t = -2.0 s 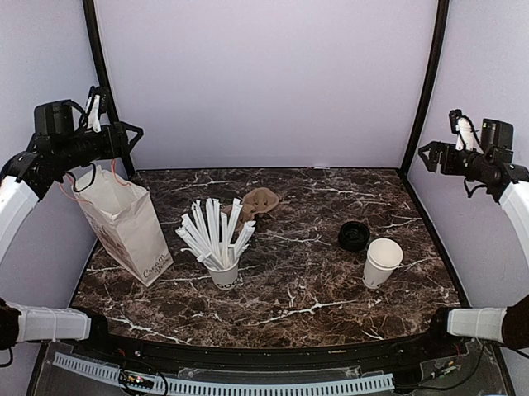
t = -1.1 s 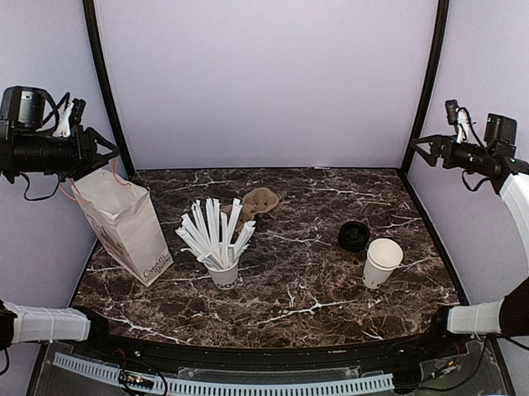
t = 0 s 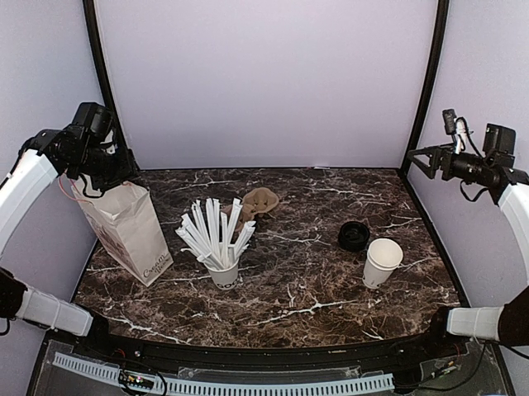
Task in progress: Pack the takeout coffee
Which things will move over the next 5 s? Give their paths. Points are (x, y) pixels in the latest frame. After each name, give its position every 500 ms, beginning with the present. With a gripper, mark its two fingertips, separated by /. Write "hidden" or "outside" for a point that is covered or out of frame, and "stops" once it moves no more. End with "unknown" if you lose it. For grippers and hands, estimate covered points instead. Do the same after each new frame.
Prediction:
white paper bag with orange handles: (124, 224) (124, 224) (135, 209) (160, 171) (175, 154) (167, 153) (159, 169) (169, 176) stops
robot's left gripper: (122, 181)/(140, 173) (132, 182)/(139, 178) (142, 173)/(143, 173) (167, 149)/(167, 149) (180, 134)/(181, 135) (163, 130)/(163, 130) (165, 151)/(166, 151) (150, 140)/(169, 146) (151, 99)/(168, 101) (289, 197)/(305, 216) (315, 214)/(334, 226)
robot's right gripper: (409, 154)/(425, 151) (409, 157)/(424, 154) (409, 157)/(424, 153) (409, 157)/(424, 154) (409, 157)/(425, 153) (409, 158)/(424, 155) (409, 159)/(424, 157) (408, 163)/(423, 159) (398, 209)/(406, 199) (396, 239)/(398, 230) (395, 269)/(394, 259)

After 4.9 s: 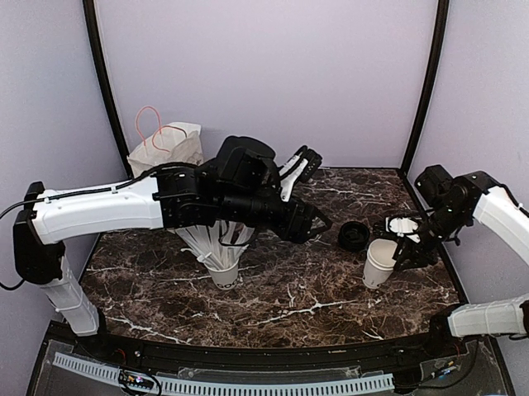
white paper coffee cup: (381, 265) (381, 265) (381, 264) (381, 263) (376, 254) (374, 251) (374, 252) (377, 252) (382, 252) (383, 243) (383, 246)
white paper coffee cup: (383, 262) (383, 262) (383, 261) (382, 260) (378, 251) (376, 248) (375, 248) (378, 249) (384, 249) (384, 239) (384, 243)
robot's left gripper: (312, 213)/(331, 226) (322, 212)/(342, 222) (316, 213)/(336, 221) (313, 206)/(335, 213) (314, 213)/(336, 218) (336, 235)/(355, 237) (350, 238)/(368, 238) (354, 245)/(371, 245) (357, 245)/(373, 245) (349, 256)/(366, 257) (346, 240)/(364, 248)
robot's right gripper: (396, 269)/(396, 258) (390, 270)/(390, 261) (386, 268)/(386, 263) (385, 264)/(385, 263) (384, 252)/(384, 251) (382, 248)/(382, 247) (381, 248)/(381, 247) (383, 248)/(383, 247) (387, 247)/(387, 247) (387, 239)/(387, 238) (391, 241)/(391, 240)

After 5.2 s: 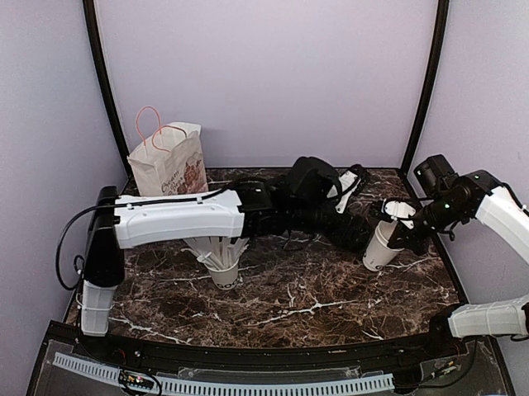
paper cup of wrapped straws: (219, 246) (219, 246) (219, 246) (220, 246) (222, 246) (210, 239) (154, 213) (118, 216) (111, 214) stops
white paper coffee cup: (383, 247) (378, 250) (375, 250) (374, 251) (372, 252) (372, 254) (372, 254) (373, 254) (374, 255) (374, 254) (371, 250)
white paper coffee cup: (384, 244) (380, 246) (377, 247) (375, 247) (374, 249) (374, 251) (374, 251) (374, 251) (376, 252) (376, 251) (373, 247)
robot's left gripper: (353, 218)/(372, 232) (216, 158)/(240, 166) (144, 231)/(166, 227) (184, 253)/(203, 250) (198, 255)/(211, 254) (203, 254)/(205, 253) (139, 222)/(140, 221) (103, 233)/(104, 232) (102, 228)/(103, 228) (95, 225)/(106, 217) (60, 169)/(72, 157)
robot's right gripper: (390, 244)/(390, 244) (384, 246)/(384, 246) (382, 246)/(382, 246) (380, 247)/(380, 247) (378, 249)/(378, 248) (378, 251)/(378, 251) (378, 251)/(378, 251) (379, 251)/(379, 250) (380, 252)/(380, 252) (381, 252)/(381, 252) (382, 246)/(382, 245)

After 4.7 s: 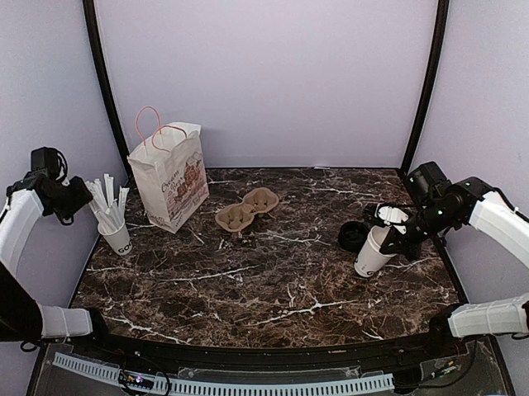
white paper coffee cup: (374, 253) (367, 246) (353, 235) (340, 224) (338, 225) (339, 225) (340, 223) (340, 223) (337, 225) (331, 233) (324, 241)
white paper coffee cup: (376, 250) (369, 243) (356, 231) (343, 220) (341, 222) (343, 222) (343, 220) (343, 219) (345, 217) (349, 210) (354, 204)
robot's left gripper: (79, 206)/(91, 195) (88, 138)/(101, 131) (249, 169)/(270, 188) (289, 231)/(308, 266) (310, 231)/(328, 265) (318, 230)/(336, 261) (313, 232)/(330, 255) (317, 232)/(332, 254) (315, 230)/(331, 255) (317, 234)/(330, 256) (307, 247)/(318, 267)
robot's right gripper: (382, 250)/(382, 250) (375, 245)/(375, 244) (364, 229)/(364, 229) (360, 217)/(360, 217) (360, 215)/(360, 215) (363, 216)/(363, 215) (363, 215)/(362, 215) (362, 215)/(362, 215) (361, 216)/(361, 216) (360, 216)/(360, 216) (367, 196)/(367, 195)

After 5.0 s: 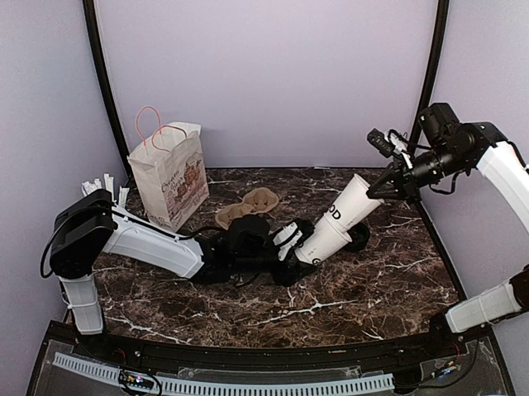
white paper coffee cup: (323, 242) (313, 257) (303, 250) (299, 238) (295, 232) (298, 231) (311, 235) (336, 217) (362, 198) (389, 194) (403, 209)
white paper coffee cup: (355, 203) (360, 192) (382, 234) (371, 255) (362, 264) stops
robot's left gripper: (304, 250)/(316, 269) (293, 265)/(304, 284) (284, 260)/(296, 278) (283, 251)/(296, 267) (277, 244)/(291, 259) (283, 247)/(295, 262) (297, 252)/(305, 267) (299, 253)/(307, 268) (274, 254)/(289, 272) (247, 277)/(262, 296) (233, 278)/(248, 294)
robot's right gripper: (368, 194)/(368, 193) (372, 187)/(372, 187) (386, 230)/(386, 229) (376, 250)/(376, 250) (362, 266)/(363, 260) (354, 222)/(353, 209) (338, 226)/(335, 217) (336, 230)/(335, 229) (354, 211)/(354, 211) (395, 191)/(395, 191) (402, 202)/(402, 202)

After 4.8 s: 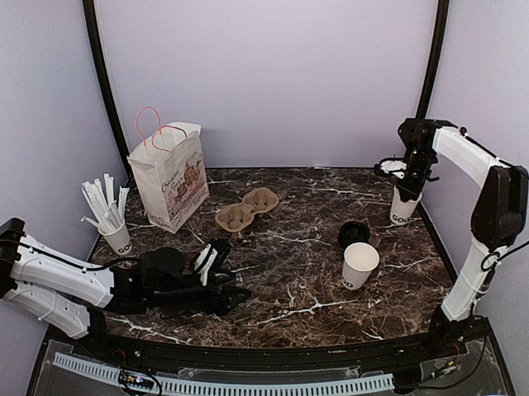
white paper coffee cup: (404, 205) (400, 218) (400, 218) (400, 218) hidden (400, 218) stops
white paper coffee cup: (360, 266) (360, 266) (360, 266) (360, 266) (351, 267) (315, 273) (290, 276) stops
robot's left gripper: (235, 275)/(250, 293) (229, 279)/(244, 295) (226, 275)/(242, 293) (234, 267)/(253, 287) (233, 267)/(252, 287) (211, 247)/(232, 267) (192, 240)/(214, 258) (203, 254)/(227, 275) (239, 251)/(260, 270) (249, 257)/(268, 275) (247, 254)/(266, 271)
robot's right gripper: (404, 200)/(404, 199) (399, 211)/(401, 208) (383, 241)/(383, 232) (368, 273)/(366, 260) (364, 270)/(363, 269) (313, 277)/(312, 276) (295, 286)/(292, 280) (334, 236)/(334, 228) (362, 247)/(364, 241) (358, 247)/(360, 241) (357, 249)/(358, 244)

